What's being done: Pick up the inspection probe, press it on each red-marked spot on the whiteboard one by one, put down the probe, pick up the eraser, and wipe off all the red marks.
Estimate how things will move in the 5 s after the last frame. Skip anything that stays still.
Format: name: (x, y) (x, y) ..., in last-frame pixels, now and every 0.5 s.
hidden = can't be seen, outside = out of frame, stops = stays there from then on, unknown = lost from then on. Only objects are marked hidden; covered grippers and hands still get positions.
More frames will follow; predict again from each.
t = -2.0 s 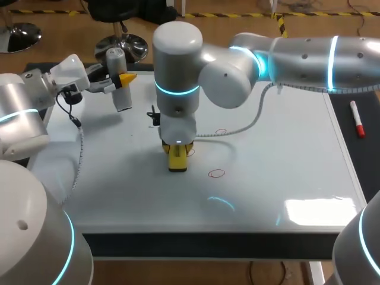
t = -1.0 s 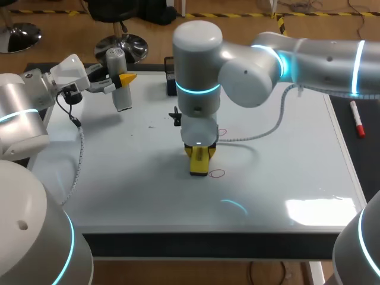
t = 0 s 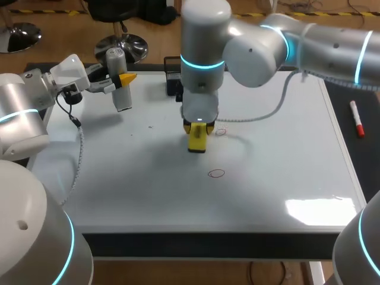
grey cylindrical inspection probe: (119, 80) (119, 80) (119, 80) (119, 80) (120, 80) (124, 80) (129, 80) (144, 82) (178, 86) (205, 93) (218, 102)
yellow whiteboard eraser: (198, 135) (228, 117) (258, 99) (283, 86) (297, 81) stops
robot's left gripper: (125, 68) (125, 68) (125, 68) (125, 68) (125, 68) (125, 68) (128, 68) (150, 71) (187, 74) (222, 85) (231, 95)
robot's right gripper: (199, 131) (222, 108) (262, 92) (288, 85) (299, 81) stops

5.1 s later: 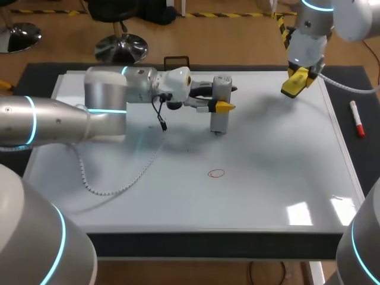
grey cylindrical inspection probe: (221, 104) (221, 106) (221, 106) (221, 102) (204, 91) (176, 82) (150, 78) (139, 81) stops
yellow whiteboard eraser: (299, 81) (299, 81) (299, 81) (299, 81) (299, 81) (299, 81) (299, 81) (299, 81) (297, 82) (287, 86) (262, 98)
robot's left gripper: (231, 96) (232, 98) (231, 98) (232, 97) (216, 81) (182, 72) (157, 67) (146, 71) stops
robot's right gripper: (301, 81) (301, 81) (301, 81) (301, 81) (301, 81) (301, 81) (301, 81) (301, 81) (301, 81) (294, 83) (263, 94)

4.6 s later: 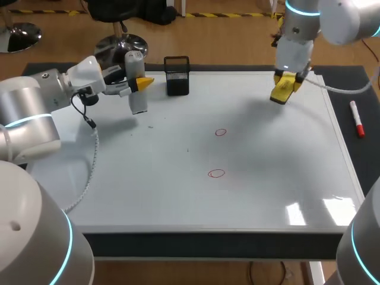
yellow whiteboard eraser: (286, 87) (256, 101) (231, 116) (214, 129) (213, 133) (217, 134) (220, 134) (229, 134) (237, 134) (236, 130) (236, 113)
robot's right gripper: (288, 86) (257, 96) (228, 114) (212, 124) (213, 129) (217, 132) (220, 132) (228, 133) (237, 132) (237, 128) (231, 112)

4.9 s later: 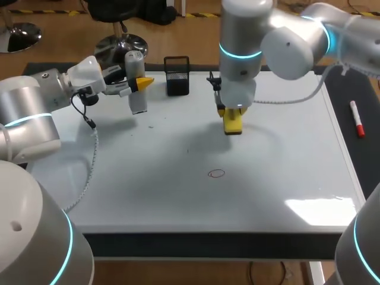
grey cylindrical inspection probe: (137, 83) (137, 83) (137, 83) (137, 83) (137, 83) (137, 83) (142, 85) (167, 99) (192, 113) (208, 129) (213, 143)
yellow whiteboard eraser: (232, 117) (251, 98) (270, 78) (285, 79) (294, 80) stops
robot's left gripper: (144, 71) (144, 71) (144, 71) (144, 71) (144, 71) (144, 71) (145, 71) (171, 81) (203, 105) (219, 122) (223, 135)
robot's right gripper: (232, 113) (239, 100) (272, 75) (289, 76) (295, 78) stops

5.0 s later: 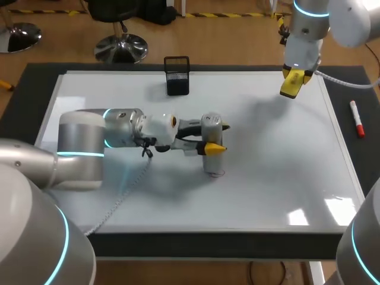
grey cylindrical inspection probe: (213, 143) (215, 145) (217, 146) (218, 147) (214, 141) (195, 117) (170, 97) (157, 94) (144, 91) (136, 89) (136, 89)
yellow whiteboard eraser: (295, 80) (295, 80) (295, 80) (295, 80) (295, 80) (295, 80) (295, 80) (295, 80) (295, 80) (291, 81) (279, 83)
robot's left gripper: (223, 135) (227, 138) (228, 141) (229, 141) (227, 136) (206, 109) (175, 86) (153, 79) (143, 77) stops

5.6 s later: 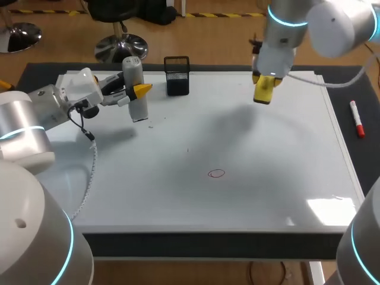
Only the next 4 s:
yellow whiteboard eraser: (265, 86) (245, 105) (225, 125) (205, 144) (207, 158) (207, 159) (207, 163) (204, 173) (204, 178)
robot's right gripper: (266, 82) (239, 94) (215, 118) (206, 139) (208, 154) (207, 154) (207, 158) (203, 169) (203, 174)

